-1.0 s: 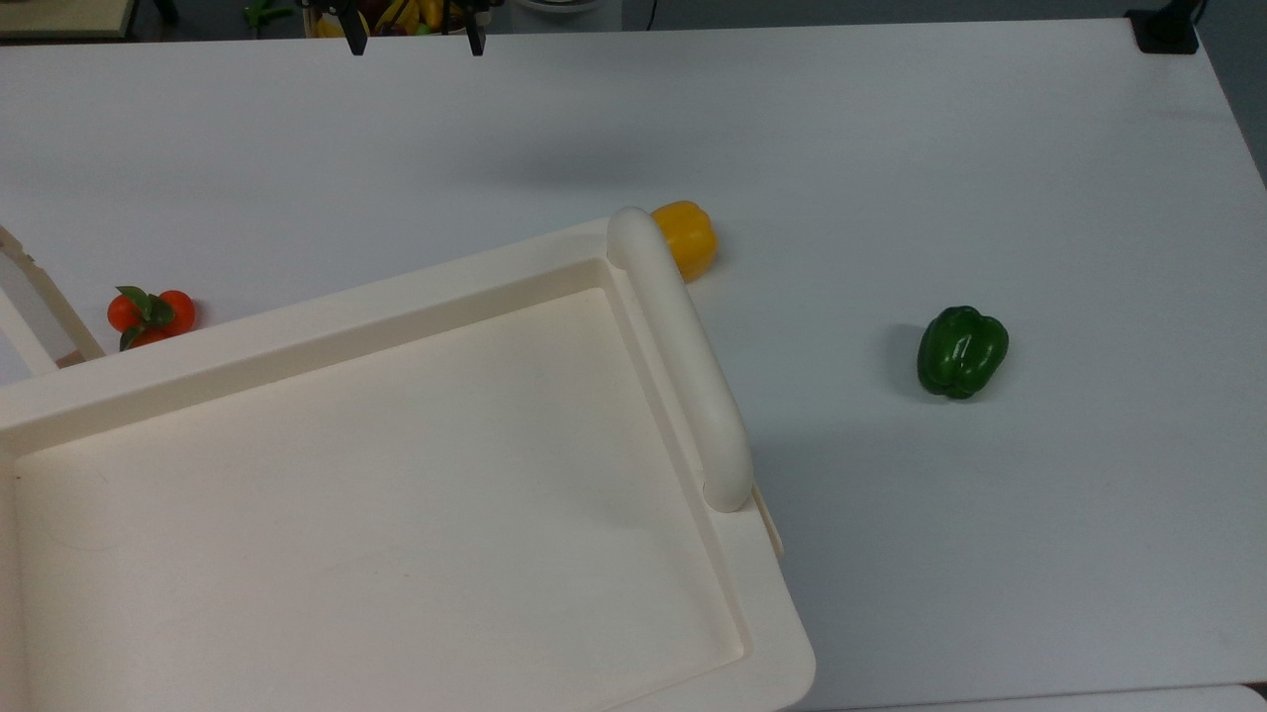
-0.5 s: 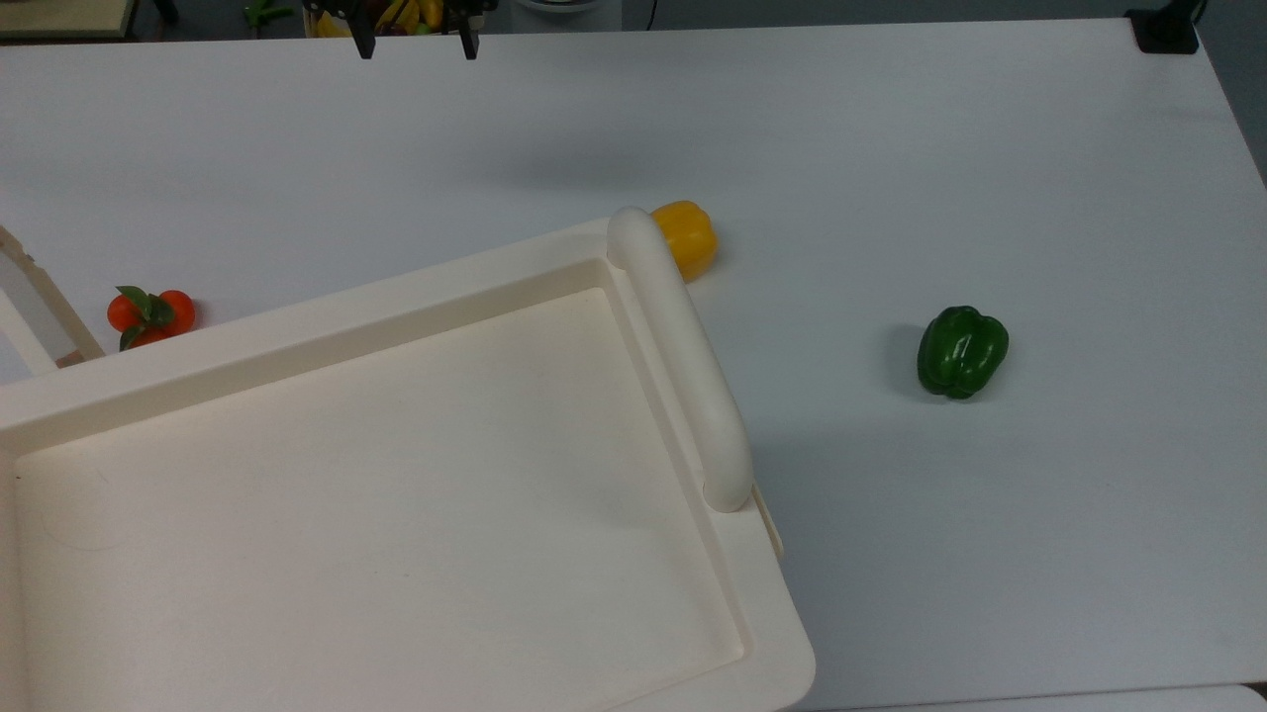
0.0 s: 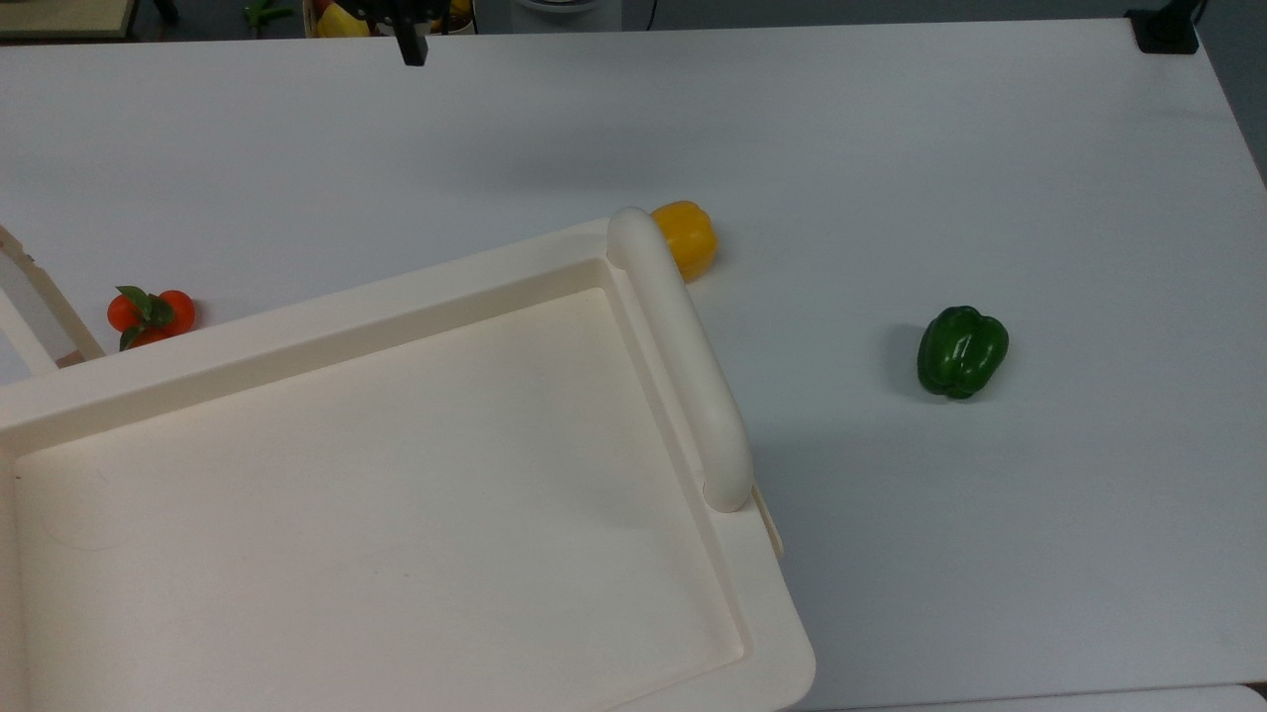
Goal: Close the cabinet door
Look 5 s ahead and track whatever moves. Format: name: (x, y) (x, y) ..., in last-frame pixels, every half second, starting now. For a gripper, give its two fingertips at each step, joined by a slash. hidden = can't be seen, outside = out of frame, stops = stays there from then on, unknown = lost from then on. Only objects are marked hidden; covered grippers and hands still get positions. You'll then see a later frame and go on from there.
cream cabinet door: (24, 316) (24, 316) (24, 316) (36, 309) (136, 280) (297, 277) hidden hidden hidden hidden hidden
gripper: (419, 73)/(420, 73) (56, 36)/(56, 36) outside outside (49, 193)/(49, 193) (283, 260)/(283, 259) (432, 384)/(432, 384) (416, 399)/(417, 398) (420, 391)/(421, 391) (400, 260)/(445, 255) (321, 85)/(418, 98)

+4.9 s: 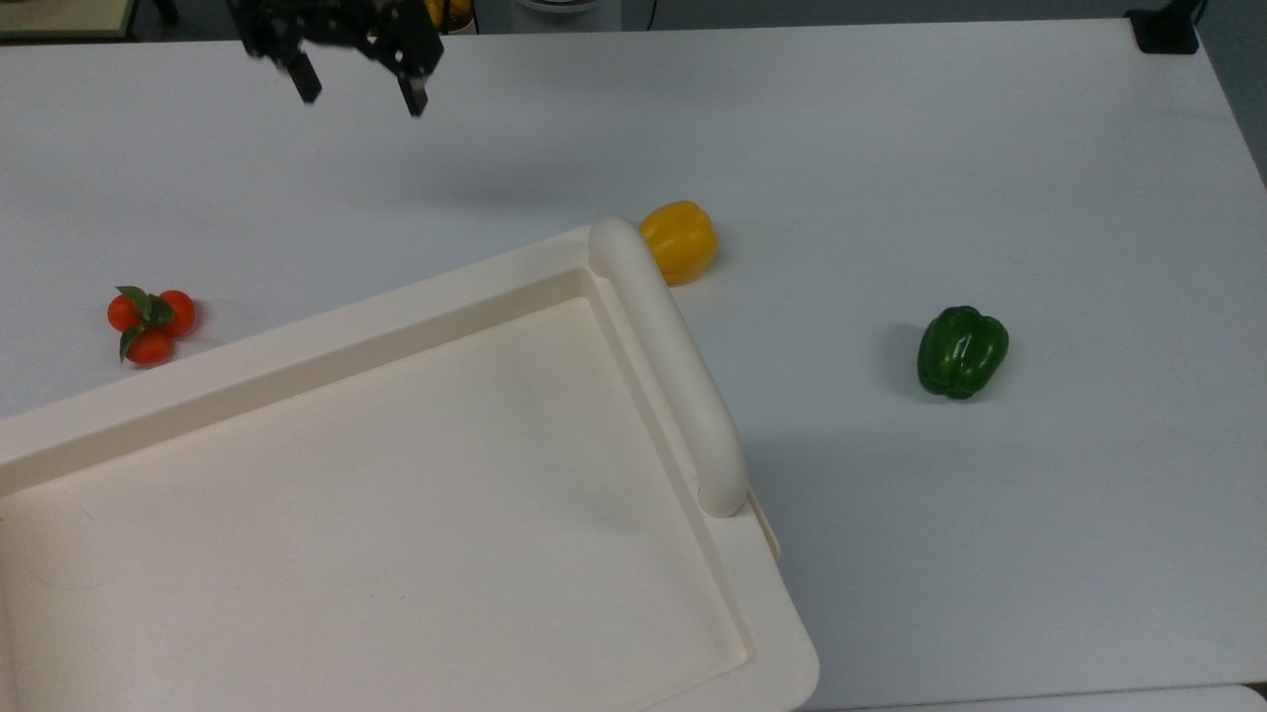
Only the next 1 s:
gripper: (323, 111)/(419, 120) outside (462, 80)/(569, 82)

